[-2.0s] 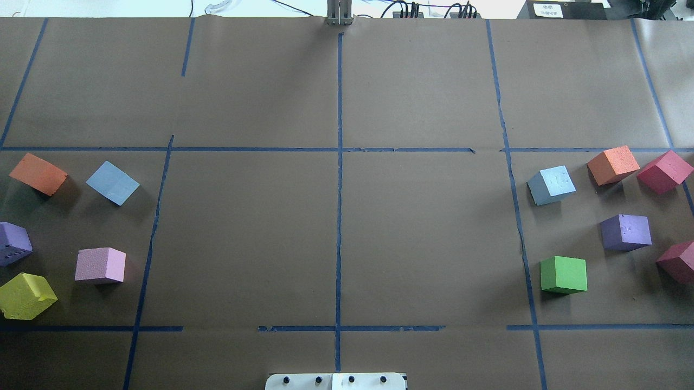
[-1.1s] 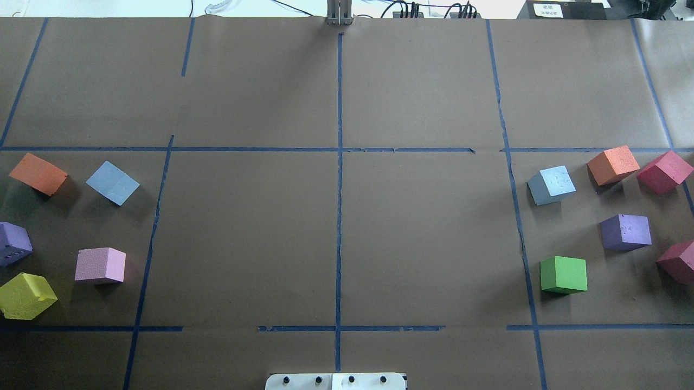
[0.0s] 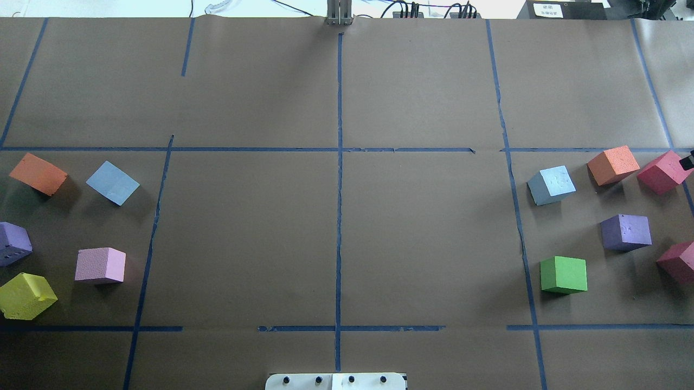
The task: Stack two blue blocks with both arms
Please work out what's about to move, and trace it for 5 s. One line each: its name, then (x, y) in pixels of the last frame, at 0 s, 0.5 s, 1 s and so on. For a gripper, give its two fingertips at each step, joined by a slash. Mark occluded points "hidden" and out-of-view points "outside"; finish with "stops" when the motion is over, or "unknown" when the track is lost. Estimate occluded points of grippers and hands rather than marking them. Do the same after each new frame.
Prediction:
light blue block: (551, 185) (551, 185) (551, 185) (551, 186) (550, 188) (534, 188) (468, 182) (402, 176) (361, 175) (352, 182) (343, 188)
robot's right gripper: (677, 163)/outside (579, 157)/(617, 156) (534, 170)/(571, 166) (531, 179)/(566, 173) (534, 181)/(563, 175) (530, 177)/(551, 173) (453, 147)/(474, 144) (371, 154)/(394, 154) (340, 173)/(362, 173) (334, 181)/(355, 180) (332, 184)/(354, 182)

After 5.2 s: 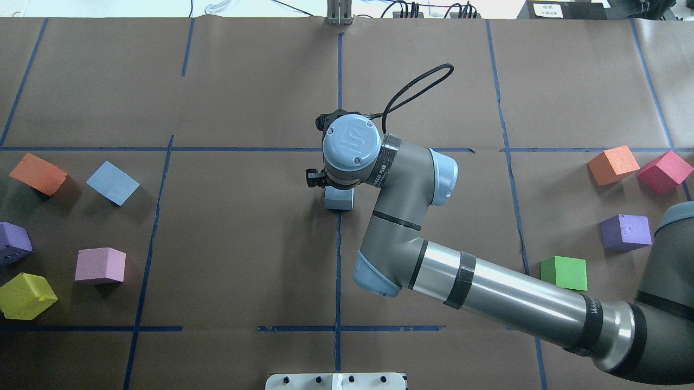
light blue block: (113, 183) (113, 183) (113, 183) (113, 183) (113, 183) (113, 183) (129, 179) (172, 168) (214, 156) (297, 166) (330, 169)
robot's left gripper: outside outside (12, 150)/(46, 167) (79, 156)/(109, 175) (90, 163)/(119, 182) (98, 170)/(126, 189) (104, 180)/(127, 196) (125, 174)/(142, 182) (203, 159)/(225, 160) (294, 173)/(318, 173) (330, 176)/(354, 176)
robot's right gripper: (325, 183)/(358, 180) (335, 148)/(376, 145) (423, 116)/(465, 119) (471, 122)/(513, 126) (480, 128)/(522, 131) (480, 128)/(523, 131) (481, 128)/(523, 131) (481, 128)/(523, 131) (492, 135)/(534, 137) (498, 140)/(540, 141) (497, 142)/(539, 142)

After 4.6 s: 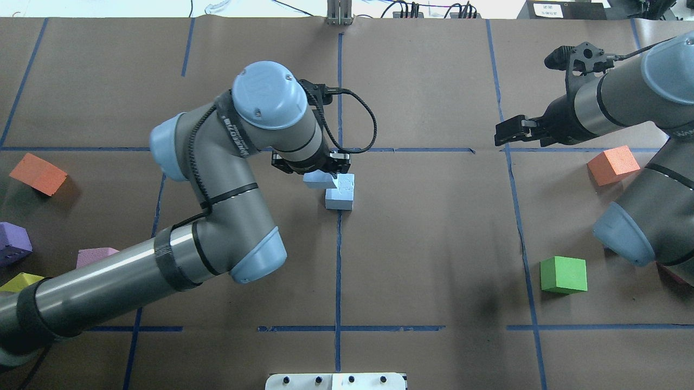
light blue block: (321, 169) (333, 170) (340, 172) (339, 181) (342, 187) (342, 185) (343, 184) (344, 182) stops
robot's left gripper: (309, 175)/(333, 175) (332, 176)/(356, 176) (327, 178)/(351, 179) (327, 185)/(351, 187) (331, 192)/(355, 193) (331, 190)/(355, 192) (332, 188)/(356, 189) stops

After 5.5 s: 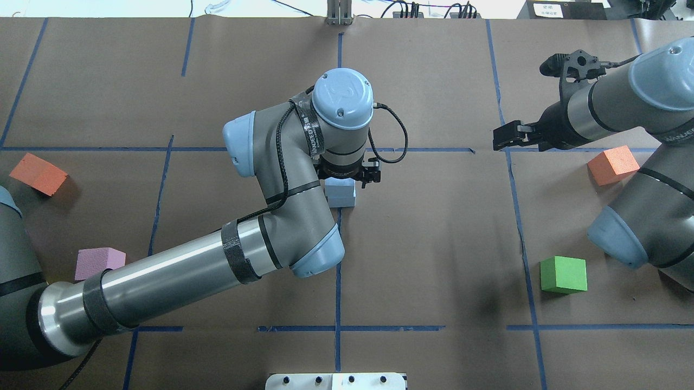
robot's left gripper: (324, 184)/(360, 186) (323, 174)/(366, 176) (290, 129)/(338, 129) (166, 107)/(216, 115) (15, 89)/(63, 105) outside outside outside outside stops
robot's right gripper: (496, 145)/(538, 146) (496, 146)/(538, 146) (499, 145)/(541, 145) (555, 139)/(597, 136) (658, 152)/outside outside outside outside outside outside outside

